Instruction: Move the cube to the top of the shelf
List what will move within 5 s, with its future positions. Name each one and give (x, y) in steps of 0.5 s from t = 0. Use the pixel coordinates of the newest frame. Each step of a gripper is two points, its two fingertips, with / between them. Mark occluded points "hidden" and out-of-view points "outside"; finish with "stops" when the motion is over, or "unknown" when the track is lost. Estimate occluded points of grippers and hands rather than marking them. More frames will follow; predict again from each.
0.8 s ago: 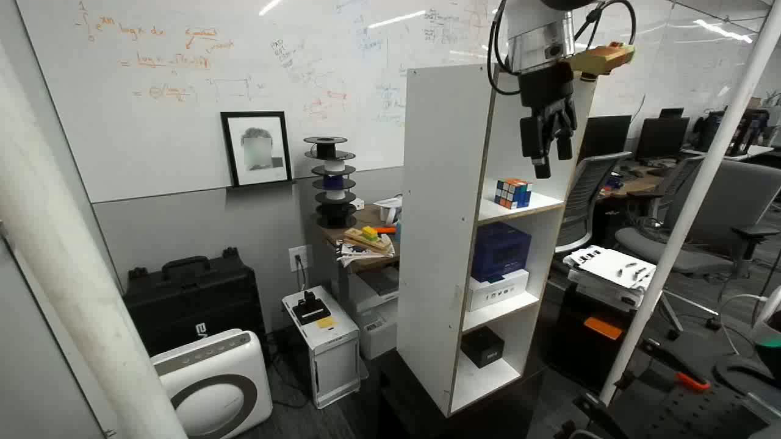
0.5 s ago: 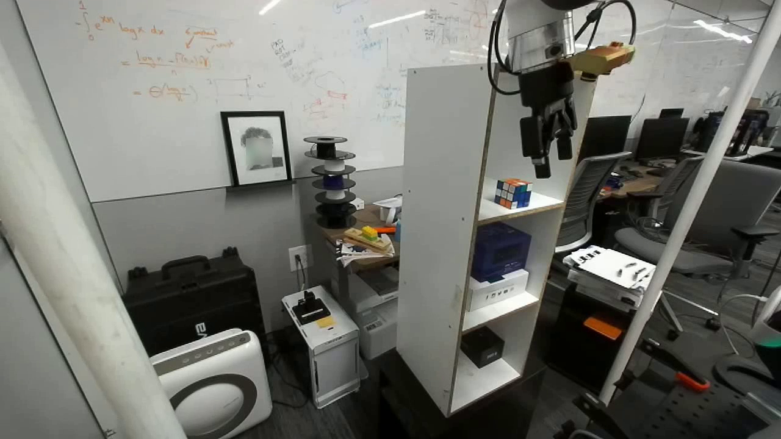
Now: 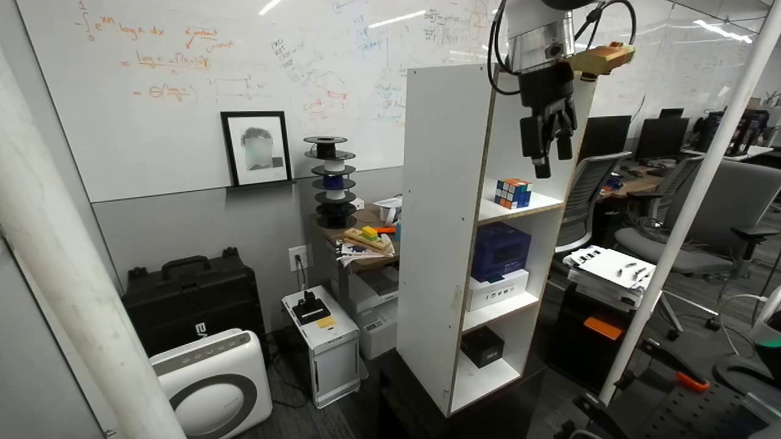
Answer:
gripper: (565, 159)/(545, 177) (564, 160)/(543, 178) (583, 182)/(559, 202) (612, 171)/(583, 191) (603, 164)/(566, 172) (566, 163)/(532, 163) (541, 195)/(509, 198) (557, 186)/(526, 190) (546, 185)/(514, 186) (542, 184)/(509, 185) (529, 192)/(505, 193)

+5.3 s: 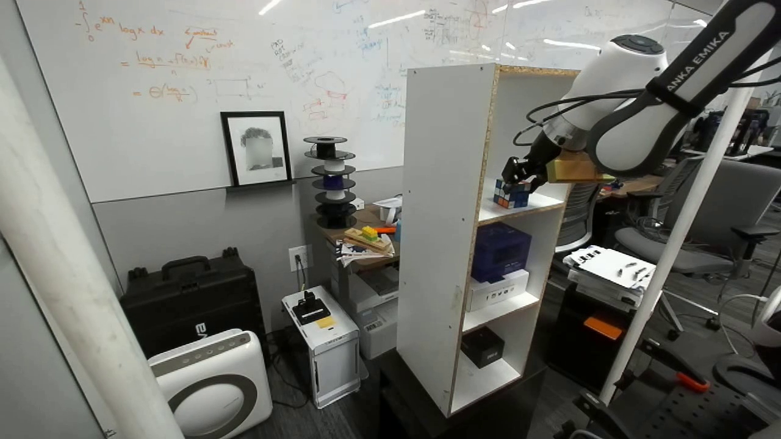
Rubik's cube: (511, 194) (509, 191) (506, 188) (526, 168) (556, 135) (552, 68) (543, 23) (534, 35) (526, 46) (521, 52) (521, 52)
gripper: (526, 192)/(505, 193) (521, 193)/(499, 194) (519, 195)/(495, 196) (540, 163)/(515, 166) (581, 127)/(552, 132) (576, 55)/(546, 55) (564, 18)/(535, 15) (548, 46)/(521, 44) (545, 46)/(510, 43) (551, 25)/(509, 21) (579, 20)/(535, 20)

